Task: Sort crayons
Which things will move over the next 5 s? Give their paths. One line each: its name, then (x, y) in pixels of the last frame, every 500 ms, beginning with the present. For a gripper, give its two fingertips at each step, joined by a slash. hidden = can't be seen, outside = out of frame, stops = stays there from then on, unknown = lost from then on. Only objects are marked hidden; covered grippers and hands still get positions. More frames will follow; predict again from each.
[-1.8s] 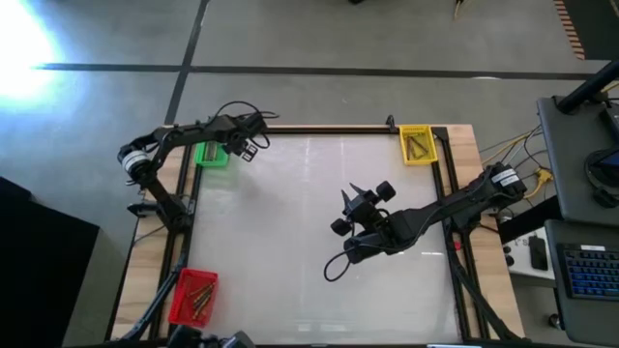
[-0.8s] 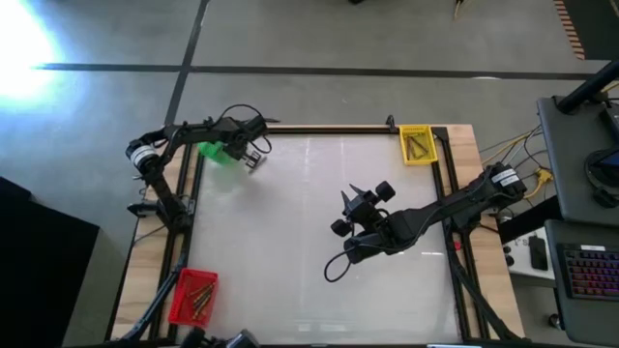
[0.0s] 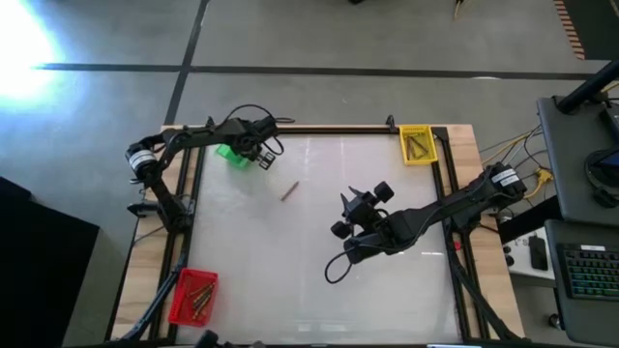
green basket: (235, 153) (229, 158) (226, 155) (222, 153) (219, 151) stops
brown crayon: (289, 191) (306, 204) hidden hidden hidden (350, 234) hidden hidden hidden hidden hidden
robot's left gripper: (250, 152)/(250, 152) (244, 156)/(244, 156) (237, 152)/(237, 152) (224, 143)/(233, 146) (231, 135)/(243, 141) (271, 160)/(277, 172) (277, 207)/(278, 223) (278, 213)/(279, 228) (285, 217)/(286, 232) stops
robot's right gripper: (343, 193)/(349, 188) (343, 196)/(349, 190) (343, 196)/(348, 191) (342, 197)/(348, 192) (345, 199)/(351, 194) (368, 214)/(375, 211) (361, 217)/(368, 217) (351, 231)/(361, 230) (350, 237)/(356, 236) (360, 235)/(360, 235) (380, 187)/(380, 187)

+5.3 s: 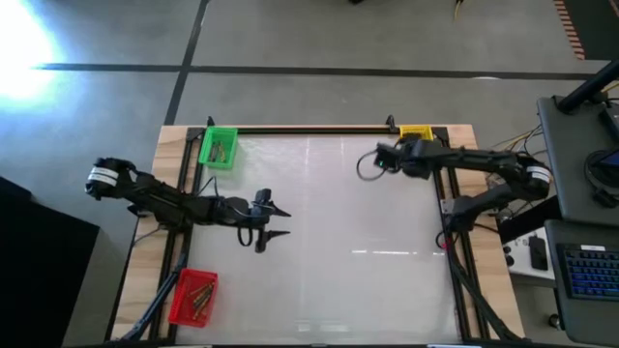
robot's left gripper: (291, 217)/(290, 232) (290, 216)/(290, 228) (289, 211)/(289, 223) (292, 208)/(292, 220) (276, 204)/(277, 215) (281, 223)/(279, 234) (303, 230)/(300, 242) (307, 227)/(305, 239) stops
robot's right gripper: (407, 156)/(407, 156) (413, 137)/(416, 137) (399, 146)/(407, 146) (370, 182)/(377, 180) (366, 234)/(373, 231) (395, 284)/(401, 277) (434, 311)/(436, 305) (445, 323)/(451, 319) (463, 330)/(466, 323) (465, 329)/(466, 322) (448, 325)/(448, 321)

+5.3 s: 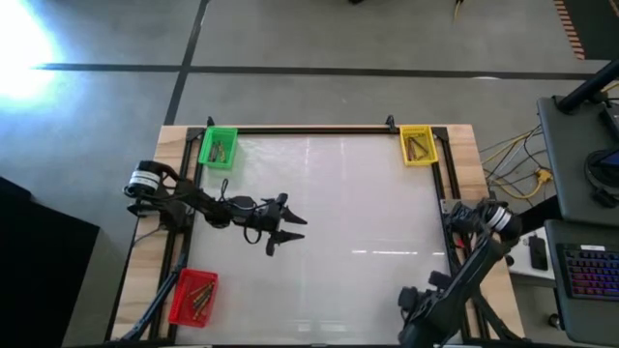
robot's left gripper: (307, 224)/(305, 235) (307, 225)/(305, 236) (301, 223)/(299, 233) (296, 222)/(294, 232) (295, 223)/(294, 233) (293, 209)/(294, 220) (292, 210)/(294, 221) (289, 202)/(291, 212) (278, 188)/(281, 197) (271, 169)/(275, 177) (263, 172)/(264, 177)
robot's right gripper: (436, 309)/(437, 306) (403, 285)/(407, 284) (374, 284)/(385, 284) (350, 280)/(358, 278) (359, 268)/(360, 268) (398, 190)/(399, 190) (417, 145)/(417, 145) (422, 134)/(422, 134) (410, 131)/(413, 130) (395, 140)/(403, 138) (352, 184)/(354, 180)

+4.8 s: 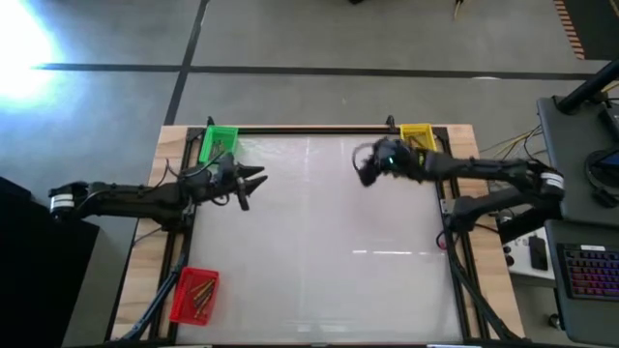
robot's left gripper: (265, 169)/(268, 176) (260, 178)/(261, 181) (267, 187)/(267, 190) (256, 192)/(256, 194) (247, 190)/(247, 193) (241, 185)/(242, 188) (240, 182)/(240, 185) (241, 183)/(241, 186) stops
robot's right gripper: (366, 158)/(370, 155) (351, 216)/(352, 212) (361, 216)/(361, 212) (380, 207)/(380, 204) (382, 205)/(382, 202) (390, 201)/(390, 197) (394, 199)/(394, 196) (390, 201)/(390, 198) stops

